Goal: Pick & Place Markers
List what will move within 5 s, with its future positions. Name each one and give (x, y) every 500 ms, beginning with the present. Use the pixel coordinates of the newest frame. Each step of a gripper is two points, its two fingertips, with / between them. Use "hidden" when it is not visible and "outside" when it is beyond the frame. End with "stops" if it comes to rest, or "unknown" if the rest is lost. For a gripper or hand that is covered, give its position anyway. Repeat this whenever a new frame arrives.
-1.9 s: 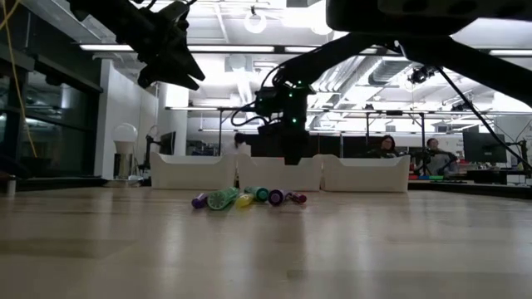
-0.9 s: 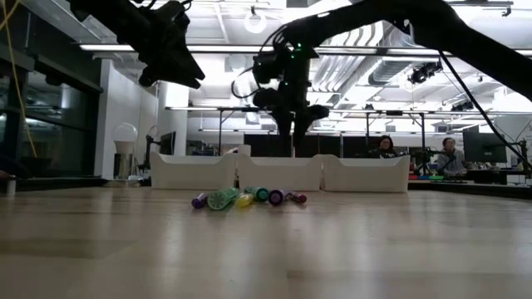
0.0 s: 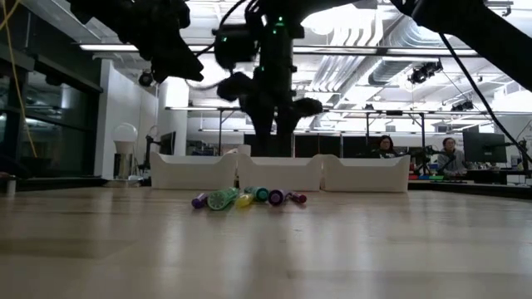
red-capped marker: (293, 197) (294, 197) (297, 197) (303, 198) (310, 197) (329, 196) (355, 166) (362, 147) (360, 150) (357, 153) (356, 158)
robot's left gripper: (201, 77)/(201, 67) (200, 77)/(198, 67) (198, 78)/(197, 69) (197, 80)/(196, 70) (197, 79)/(196, 70) (196, 80)/(195, 71) (194, 82)/(193, 73) stops
robot's right gripper: (266, 149)/(280, 151) (289, 186)/(305, 184) (294, 210)/(311, 208) (291, 216)/(311, 214) (303, 215)/(310, 214) (328, 209)/(330, 208) (360, 166)/(361, 165) (368, 139)/(368, 139) (371, 148)/(371, 148) (351, 155)/(351, 155) (351, 157)/(350, 157)

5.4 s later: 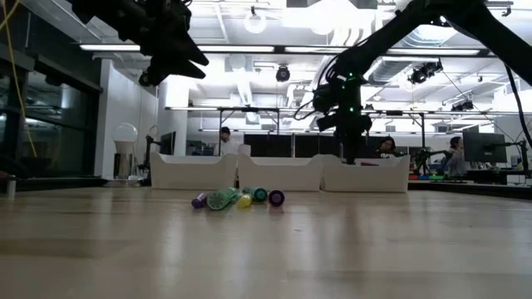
thick purple marker: (276, 198) (276, 198) (276, 198) (276, 198) (276, 198) (276, 198) (276, 198) (276, 198) (289, 197) stops
robot's left gripper: (204, 75)/(206, 63) (205, 73)/(207, 61) (204, 72)/(205, 60) (201, 71)/(201, 59) (183, 88)/(181, 77) (173, 95)/(170, 84) (173, 94)/(170, 83) (173, 94)/(168, 83) (167, 96)/(161, 86) stops
robot's right gripper: (351, 165)/(351, 165) (361, 164)/(359, 165) (361, 162)/(360, 164) (364, 149)/(372, 150) (353, 140)/(362, 141) (312, 137)/(327, 137) (279, 130)/(299, 134) (269, 174)/(292, 177) (283, 201)/(307, 200) (286, 202)/(305, 200) (292, 201)/(300, 200)

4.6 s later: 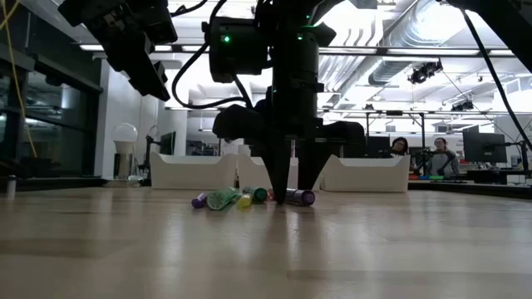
thick purple marker: (294, 197) (290, 195) (324, 194) (327, 132) (271, 41) (243, 7) (240, 7) (241, 15) (229, 53) (217, 100) (208, 131)
robot's left gripper: (166, 96)/(159, 86) (164, 98)/(157, 87) (163, 98)/(158, 87) (180, 85)/(177, 73) (221, 27)/(219, 10) outside outside (237, 5)/outside (229, 46)/(231, 42) (207, 100)/(210, 97) (208, 131)/(210, 127)
robot's right gripper: (286, 202)/(304, 200) (293, 201)/(300, 200) (328, 197)/(334, 195) (333, 134)/(339, 133) (273, 42)/(278, 45) outside/(239, 3) (232, 2)/(236, 7) outside outside (331, 9)/(343, 14) (337, 28)/(348, 31)

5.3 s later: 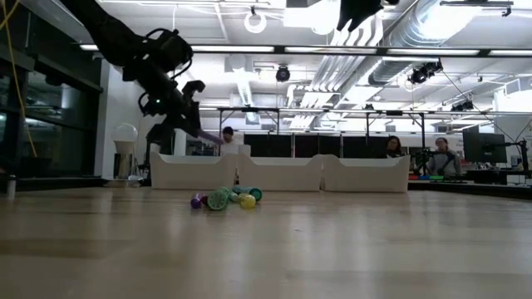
thick purple marker: (205, 135) (196, 150) (195, 155) hidden hidden hidden hidden hidden hidden hidden hidden
robot's left gripper: (198, 136)/(200, 133) (184, 147)/(186, 144) (191, 156)/(194, 152) (195, 155)/(200, 147) (224, 130)/(231, 120) (238, 125)/(246, 114) (233, 82)/(240, 70) (201, 56)/(206, 44) (170, 62)/(172, 49) (158, 61)/(158, 47) (157, 63)/(156, 48)
robot's right gripper: (338, 31)/(348, 32) (340, 34)/(349, 34) (340, 34)/(348, 34) (340, 35)/(348, 35) (349, 38)/(356, 38) (345, 39)/(351, 43) (326, 78)/(334, 86) (283, 84)/(295, 95) (263, 118)/(278, 124) (263, 169)/(281, 170) (252, 177)/(271, 178)

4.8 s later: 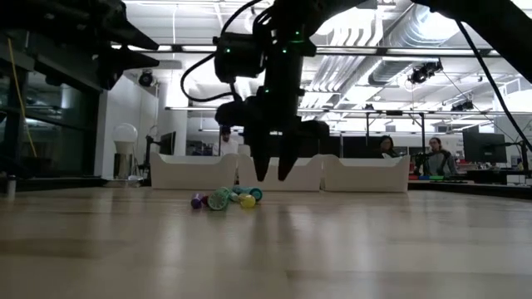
orange highlighter: hidden hidden hidden hidden hidden (281, 196) (281, 196) (280, 196) (285, 184) (291, 178) (277, 162)
robot's left gripper: (158, 61)/(157, 46) (156, 64)/(156, 49) (156, 64)/(156, 49) (156, 64)/(156, 50) (156, 65)/(156, 50) (156, 65)/(155, 51) (156, 65)/(156, 50) (156, 65)/(156, 50) (157, 66)/(157, 52) (158, 70)/(159, 56) (158, 74)/(162, 62)
robot's right gripper: (259, 177)/(278, 178) (249, 177)/(269, 179) (249, 176)/(268, 177) (248, 189)/(267, 190) (262, 208)/(279, 205) (280, 211)/(292, 207) (282, 210)/(290, 208) (286, 209)/(288, 209) (292, 190)/(293, 190) (295, 178)/(296, 178) (280, 169)/(280, 169)

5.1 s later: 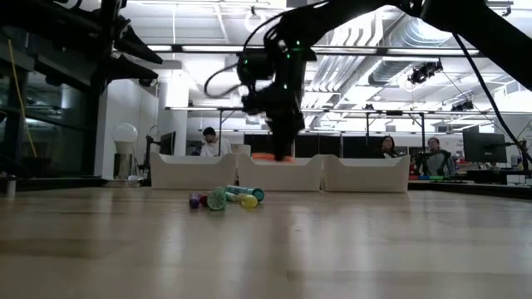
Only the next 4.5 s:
robot's left gripper: (158, 75)/(162, 62) (157, 75)/(162, 61) (157, 75)/(162, 62) (158, 73)/(163, 60) (158, 73)/(163, 60) (151, 76)/(154, 60) (141, 68)/(141, 50) (134, 61)/(131, 40) (131, 64)/(128, 43) (128, 69)/(126, 48)
robot's right gripper: (277, 160)/(278, 160) (283, 155)/(283, 155) (284, 161)/(284, 161) (283, 160)/(281, 160) (274, 144)/(277, 144) (258, 130)/(268, 131) (257, 153)/(272, 156) (235, 174)/(261, 180) (237, 182)/(263, 183) (253, 201)/(280, 199)

